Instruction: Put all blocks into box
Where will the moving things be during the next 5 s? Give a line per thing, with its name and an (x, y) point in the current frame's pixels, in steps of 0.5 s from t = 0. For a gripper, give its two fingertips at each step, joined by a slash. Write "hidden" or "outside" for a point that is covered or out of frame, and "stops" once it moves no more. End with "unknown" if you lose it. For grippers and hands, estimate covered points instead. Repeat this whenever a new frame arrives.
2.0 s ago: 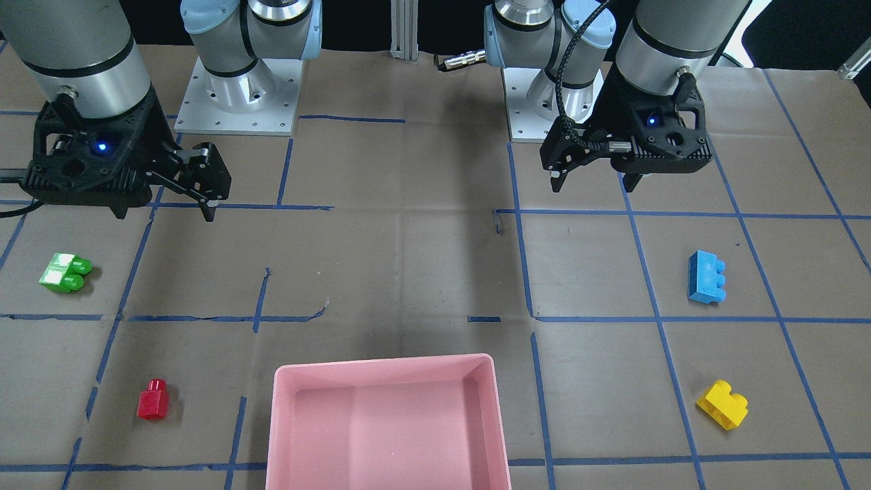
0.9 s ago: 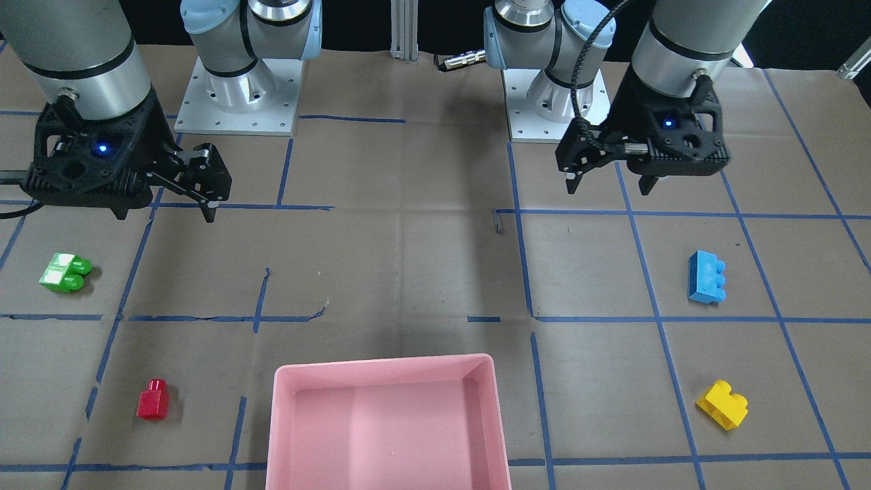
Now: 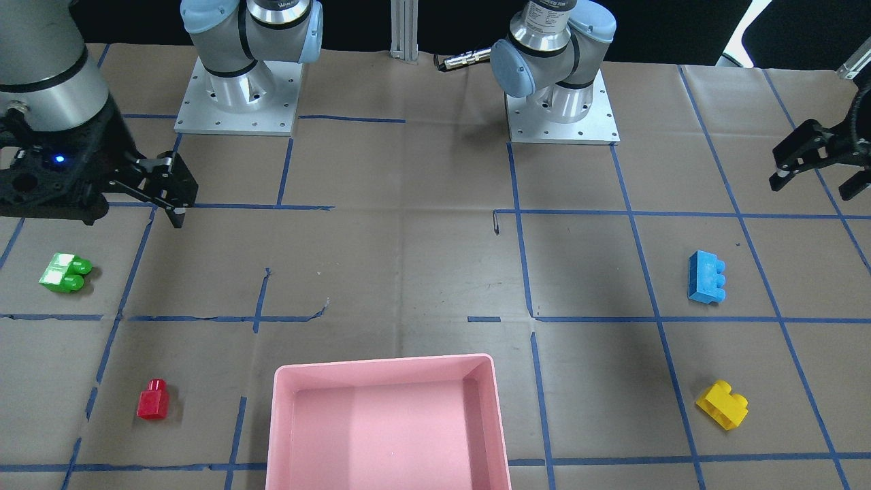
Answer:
green block: (65, 274) (65, 274) (65, 274) (65, 274) (65, 274) (65, 274) (65, 274) (65, 274) (64, 275) (63, 276) (46, 275)
blue block: (706, 278) (706, 278) (706, 278) (706, 278) (706, 278) (705, 278) (704, 279) (726, 276) (769, 269) (812, 263) (756, 311)
robot's left gripper: (834, 197)/(769, 189) (840, 209)/(780, 196) (808, 243)/(752, 229) (771, 273)/(721, 258) (745, 289)/(700, 275) (723, 290)/(680, 276) (721, 290)/(681, 275) (718, 290)/(689, 280) (760, 294)/(728, 284) (836, 280)/(795, 271) (806, 298)/(762, 293)
robot's right gripper: (178, 223)/(98, 220) (93, 221)/(12, 223) (58, 218)/outside (58, 240)/(0, 243) (80, 252)/(26, 254) (89, 262)/(38, 262) (91, 263)/(43, 263) (90, 266)/(42, 265) (84, 269)/(36, 267) (86, 273)/(38, 272) (87, 274)/(49, 274)

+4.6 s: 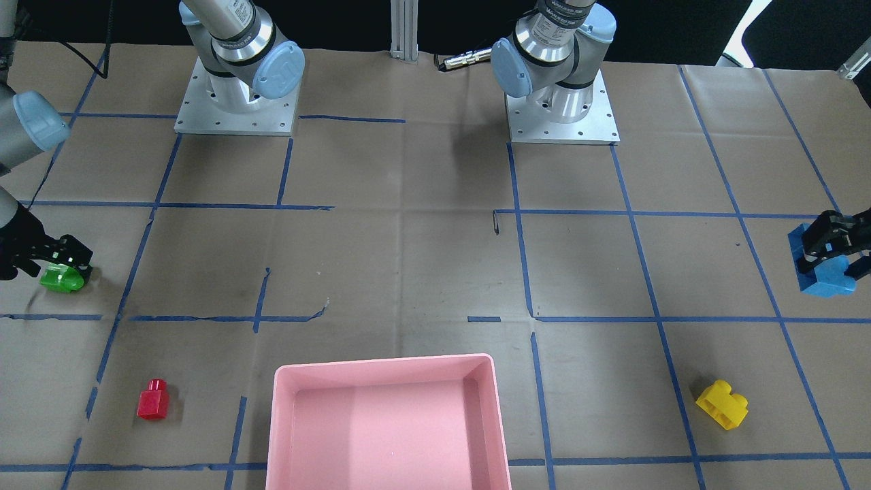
green block: (63, 276) (41, 274) (20, 272) hidden hidden hidden (220, 364) (383, 420) (351, 416) (313, 407) (313, 407)
blue block: (822, 261) (738, 324) (653, 388) (541, 423) (454, 449) (445, 452) stops
robot's left gripper: (839, 279)/(797, 271) (789, 310)/(744, 307) (679, 400)/(629, 402) (547, 461)/(501, 466) (476, 461)/(434, 466) (483, 457)/(422, 467) (635, 437)/(560, 449) (788, 379)/(717, 388) (852, 357)/(791, 369) (850, 359)/(808, 391) (817, 380)/(787, 421)
robot's right gripper: (87, 274)/(40, 273) (85, 274)/(52, 274) (49, 271)/(13, 272) outside outside (75, 332)/(21, 361) (270, 343)/(227, 378) (419, 403)/(385, 440) (434, 404)/(388, 457) (346, 392)/(286, 441) (192, 374)/(118, 403)

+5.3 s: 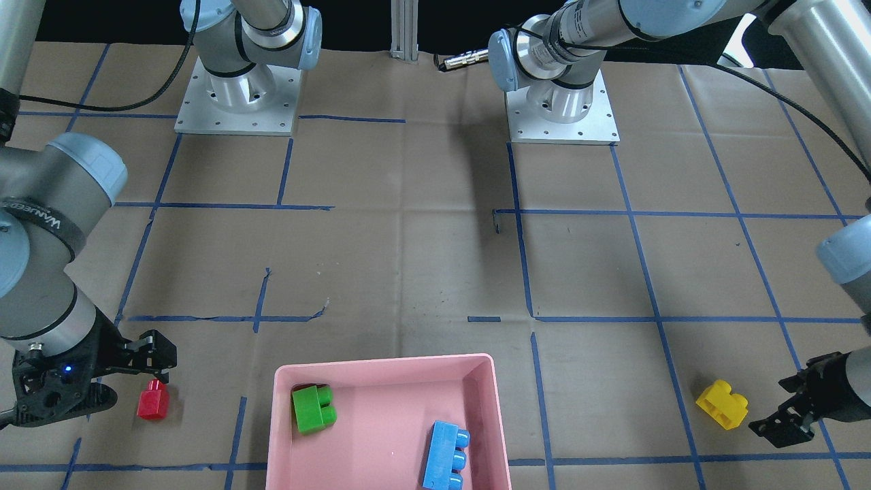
red block: (154, 400) (154, 400) (154, 400) (152, 400) (151, 400) (143, 397) (110, 382) (81, 368) (108, 369) (175, 381) (272, 400)
yellow block: (723, 404) (723, 404) (723, 404) (745, 404) (769, 403) (788, 403) hidden hidden hidden hidden hidden
robot's left gripper: (782, 389)/(755, 429) (741, 389)/(716, 425) (732, 384)/(707, 418) (730, 391)/(714, 414) (776, 397)/(755, 419) (782, 395)/(748, 410) (629, 435)/(584, 439) (494, 486)/(452, 485) outside (523, 459)/(449, 457) (627, 353)/(552, 348)
robot's right gripper: (167, 377)/(98, 393) (182, 389)/(123, 395) (179, 396)/(125, 401) (177, 405)/(124, 409) (171, 404)/(139, 407) (162, 401)/(141, 403) (133, 377)/(109, 383) (101, 366)/(73, 378) (104, 366)/(75, 379) (175, 380)/(148, 396) (342, 400)/(321, 418)

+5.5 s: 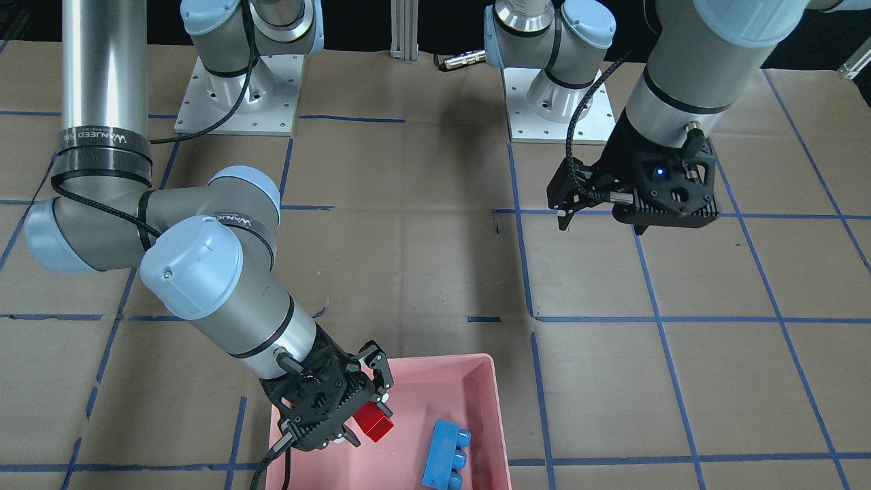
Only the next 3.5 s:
red block: (372, 419) (384, 411) (395, 402) (404, 396) stops
robot's left gripper: (631, 234)/(562, 230) (622, 204)/(555, 198) stops
robot's right gripper: (385, 414)/(361, 436) (386, 389)/(333, 434) (372, 368)/(317, 412) (288, 261)/(220, 291) (275, 146)/(206, 153) (269, 131)/(204, 131) stops

